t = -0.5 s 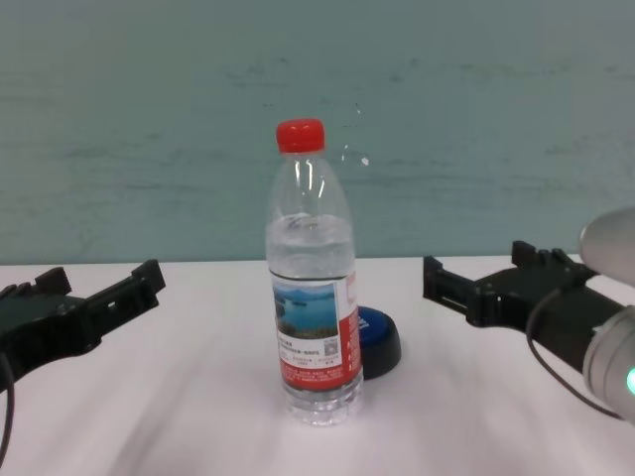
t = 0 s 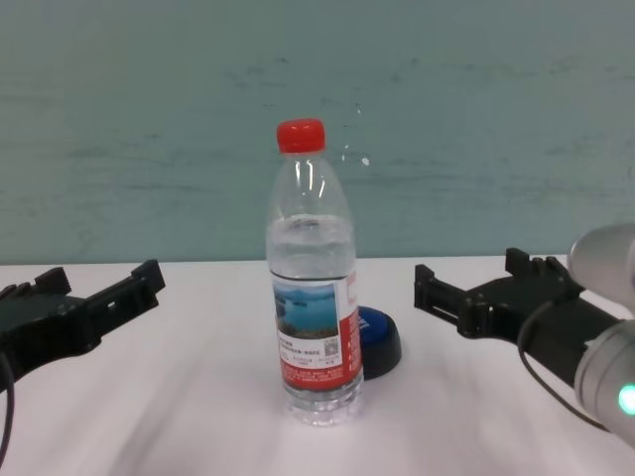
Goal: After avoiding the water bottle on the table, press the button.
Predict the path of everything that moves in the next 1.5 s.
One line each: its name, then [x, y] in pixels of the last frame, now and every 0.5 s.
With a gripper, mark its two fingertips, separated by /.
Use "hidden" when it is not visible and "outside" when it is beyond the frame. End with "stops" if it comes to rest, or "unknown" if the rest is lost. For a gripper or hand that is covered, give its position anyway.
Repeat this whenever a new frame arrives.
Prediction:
right gripper: [421, 286]/[512, 265] [420, 294]/[511, 275] stops

